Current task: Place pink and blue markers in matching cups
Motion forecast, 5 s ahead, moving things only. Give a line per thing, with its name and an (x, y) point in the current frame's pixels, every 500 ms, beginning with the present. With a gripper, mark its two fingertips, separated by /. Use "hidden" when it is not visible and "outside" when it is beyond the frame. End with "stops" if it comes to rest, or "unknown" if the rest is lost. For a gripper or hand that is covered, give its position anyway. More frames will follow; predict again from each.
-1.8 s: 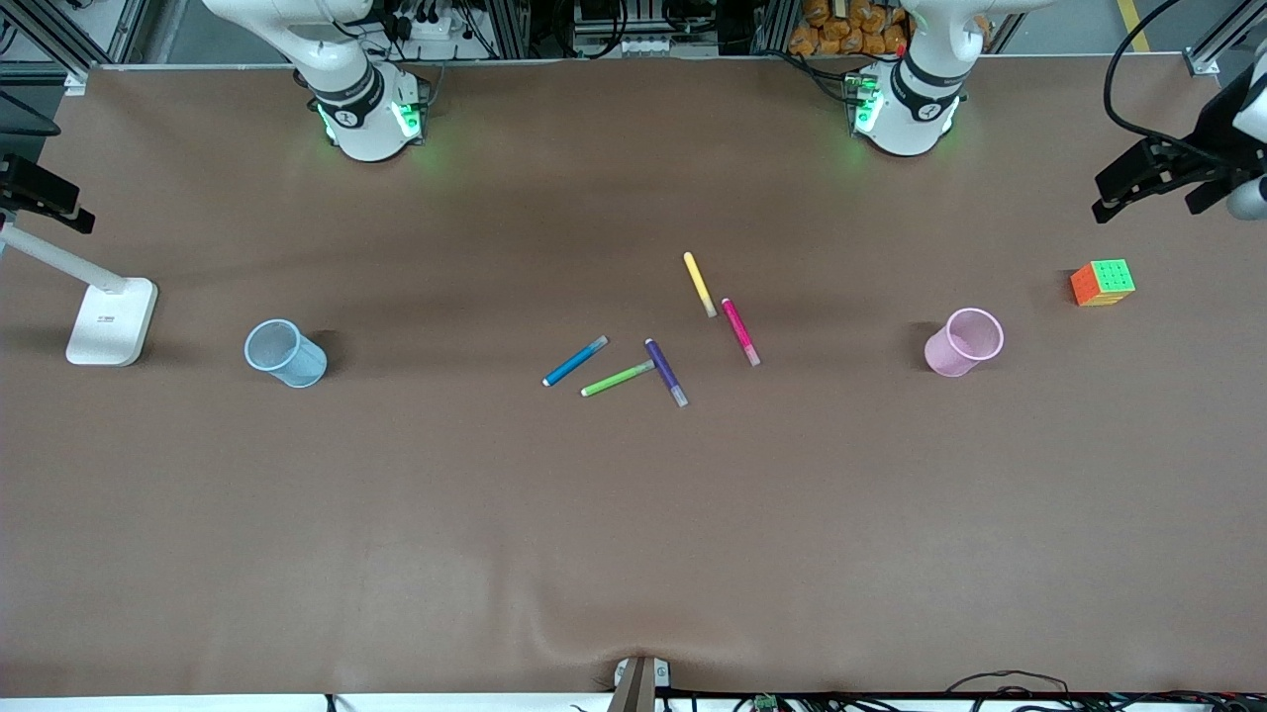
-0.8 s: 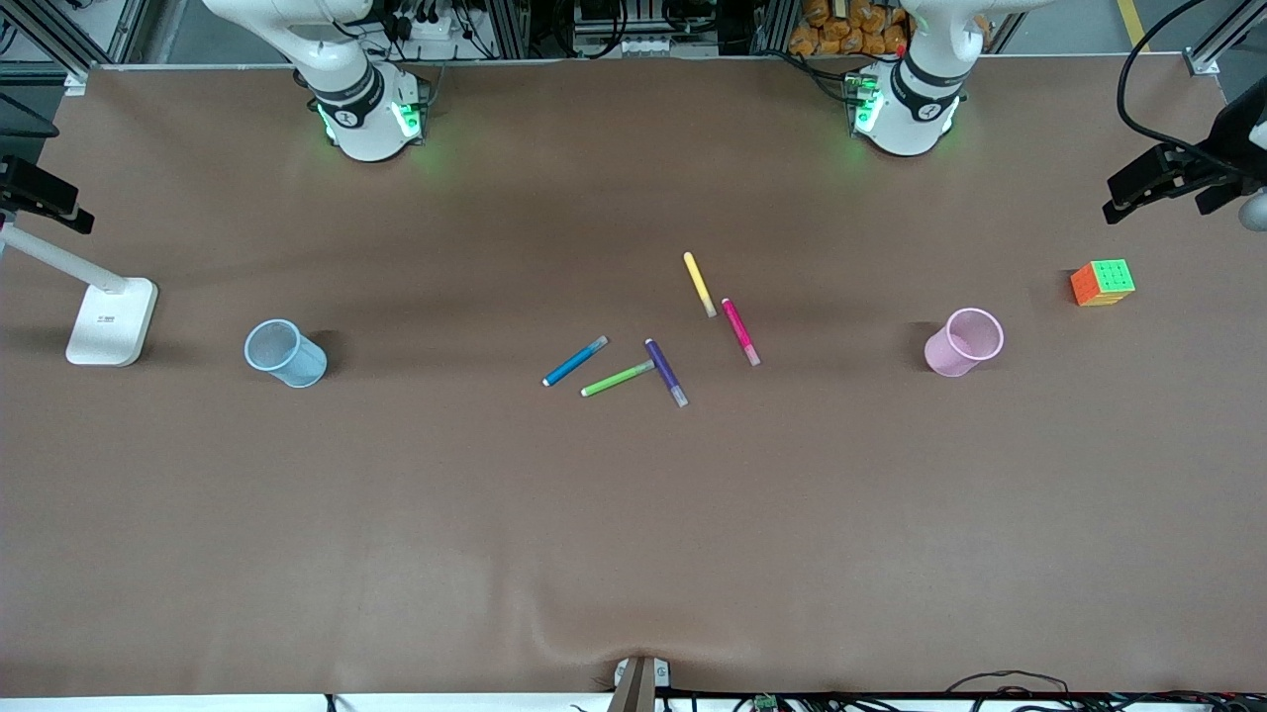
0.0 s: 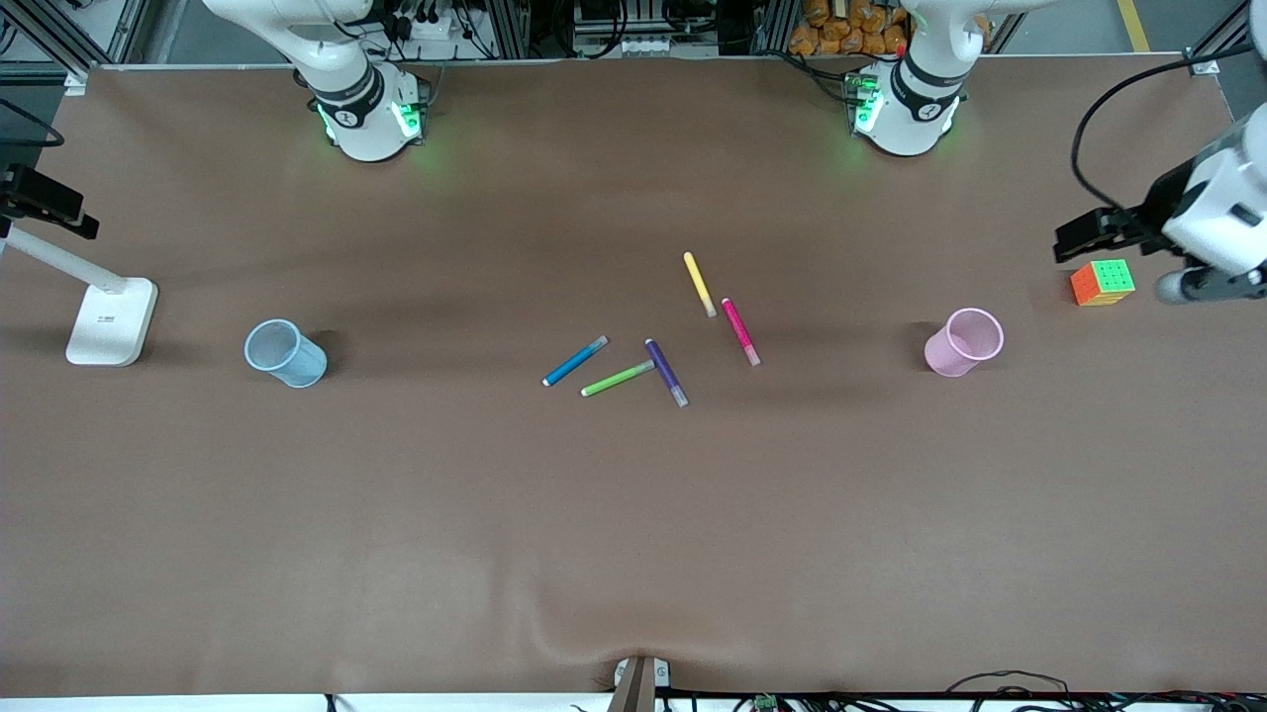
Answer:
robot's left gripper: (1061, 260)/(1140, 251) (946, 292)/(1015, 279) (859, 329)/(920, 310) (785, 364)/(835, 340) (765, 367)/(812, 342) (759, 370)/(805, 344) (751, 369)/(796, 342) (739, 366)/(784, 339) (735, 370)/(778, 343) (721, 374)/(763, 348) (720, 374)/(762, 348)
robot's right gripper: (11, 230)/(93, 232) (12, 233)/(95, 234) (24, 245)/(104, 246) (42, 261)/(119, 262) (70, 296)/(141, 299) (77, 303)/(145, 310) (99, 294)/(166, 308) (130, 291)/(194, 308) (176, 285)/(237, 308) (227, 269)/(282, 301) (267, 272)/(318, 307)

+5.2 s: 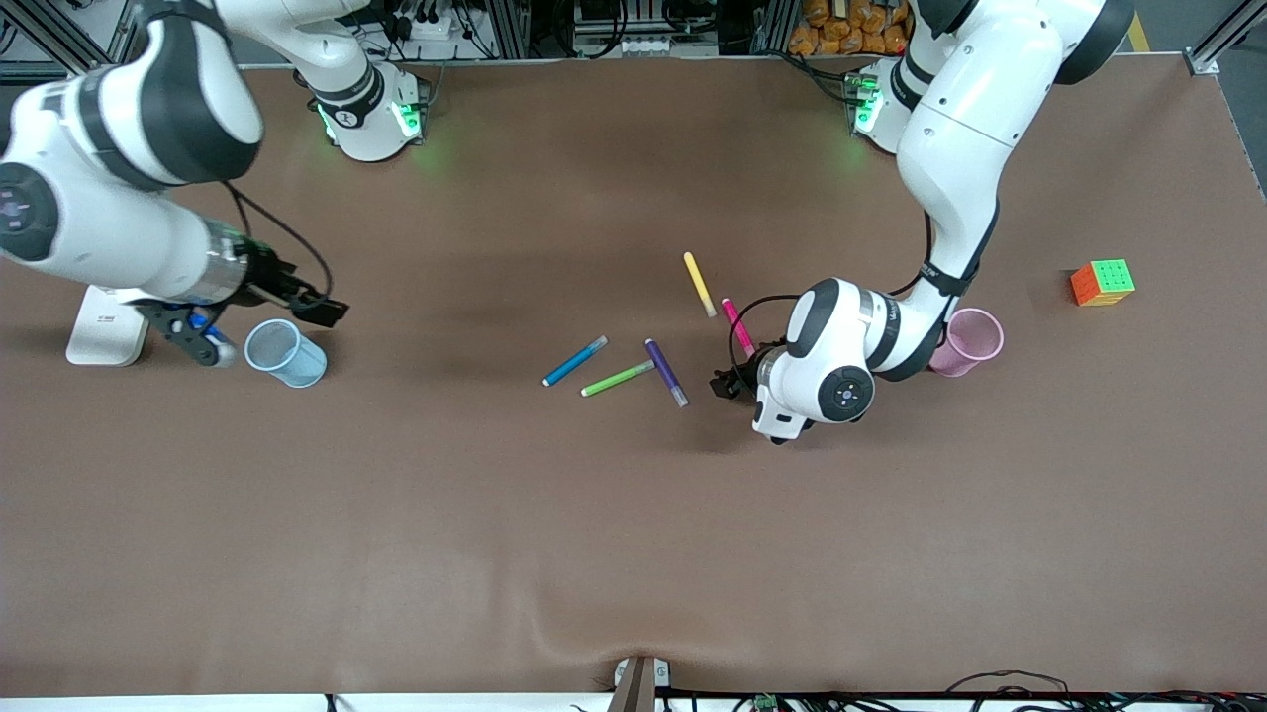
pink marker: (740, 330) (729, 334) (717, 338) (741, 333) (777, 327) (849, 323) (924, 318) (994, 313) (1026, 315) (1024, 309) (1016, 310)
blue marker: (574, 360) (574, 360) (574, 360) (574, 360) (574, 360) (574, 360) (571, 359) (558, 356) hidden hidden (279, 328)
robot's left gripper: (719, 374)/(760, 348) (719, 366)/(749, 348) (726, 361)/(738, 353) (735, 360)/(742, 355) (785, 350)/(794, 345) (863, 356)/(872, 350) (938, 348)/(949, 343) (1017, 342)/(1029, 337) (1050, 341)/(1062, 336) (1042, 332)/(1054, 327) (1036, 329)/(1047, 324)
robot's right gripper: (294, 273)/(343, 310) (370, 273)/(414, 312) (451, 268)/(490, 311) (508, 285)/(540, 328) (564, 299)/(588, 342) (588, 320)/(604, 354) (601, 338)/(606, 350) (592, 338)/(596, 345) (540, 322)/(544, 330) (437, 290)/(444, 297) (321, 272)/(330, 278)

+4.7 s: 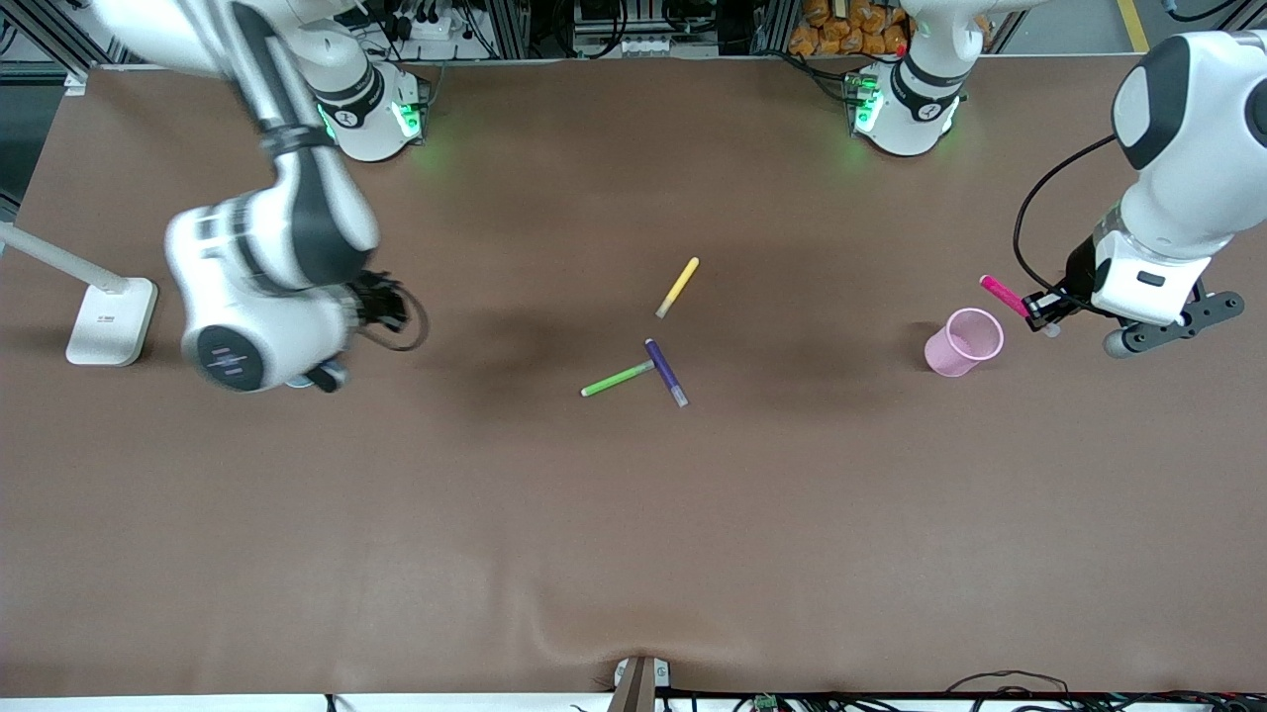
pink marker: (1020, 305) (1014, 312) (1011, 326) (1006, 335) (998, 340) (988, 344) (979, 348) stops
robot's left gripper: (1037, 328)/(1049, 323) (1031, 332)/(1041, 328) (1024, 344)/(1035, 340) (1024, 350)/(1034, 347) (1010, 362)/(1019, 359) (1000, 364)/(1009, 361) (992, 365)/(1012, 359) (983, 368)/(1032, 352) (1004, 373)/(1057, 354) (1041, 363)/(1101, 342) (1070, 345)/(1140, 328)
robot's right gripper: (389, 278)/(397, 284) (299, 274)/(308, 280) (271, 283)/(279, 289) (274, 296)/(281, 301) (273, 300)/(286, 308) (234, 287)/(278, 314) (164, 297)/(215, 323) (116, 292)/(176, 314) (97, 269)/(161, 287) (68, 247)/(146, 255) (57, 222)/(136, 217)

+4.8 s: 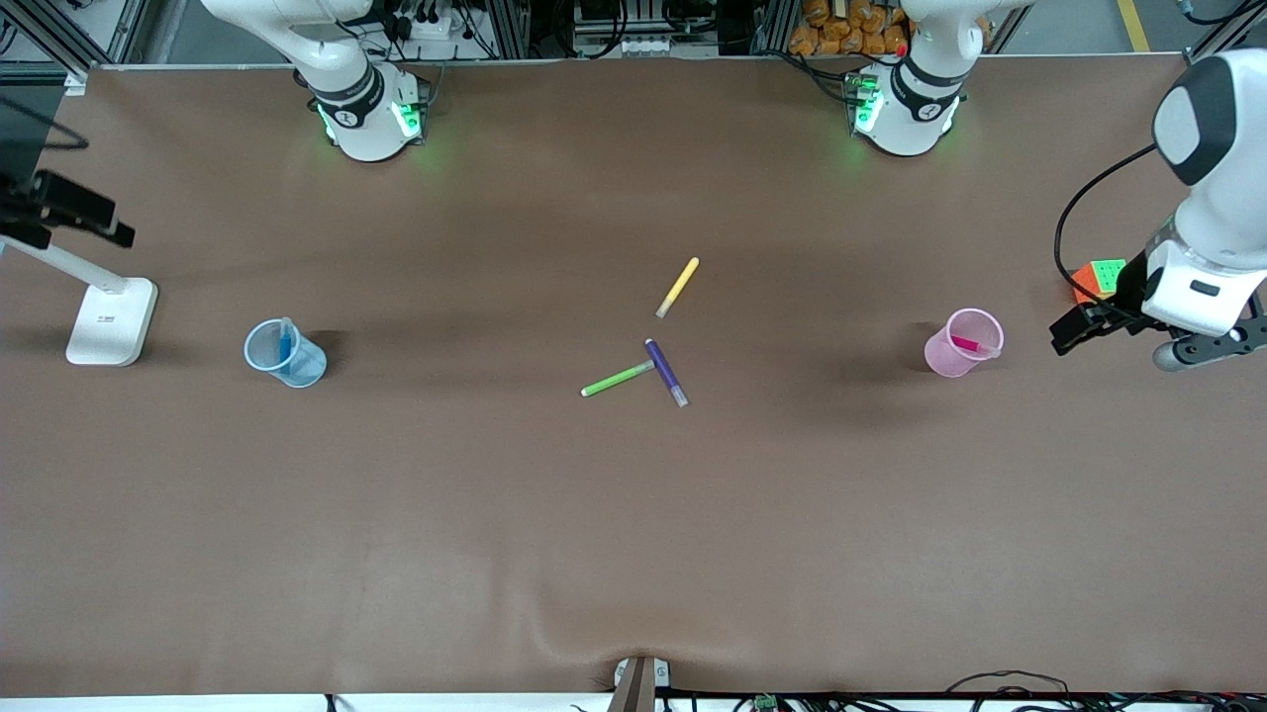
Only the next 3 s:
robot's left gripper: (1064, 352)/(1129, 332) (1082, 329)/(1154, 313) (1058, 293)/(1135, 282) (1080, 267)/(1160, 253) (1092, 252)/(1176, 240) stops
robot's right gripper: (53, 241)/(131, 240) (54, 220)/(138, 215) (20, 221)/(112, 213) (13, 225)/(106, 217) (24, 230)/(114, 220) (35, 228)/(123, 218) (34, 227)/(122, 218)

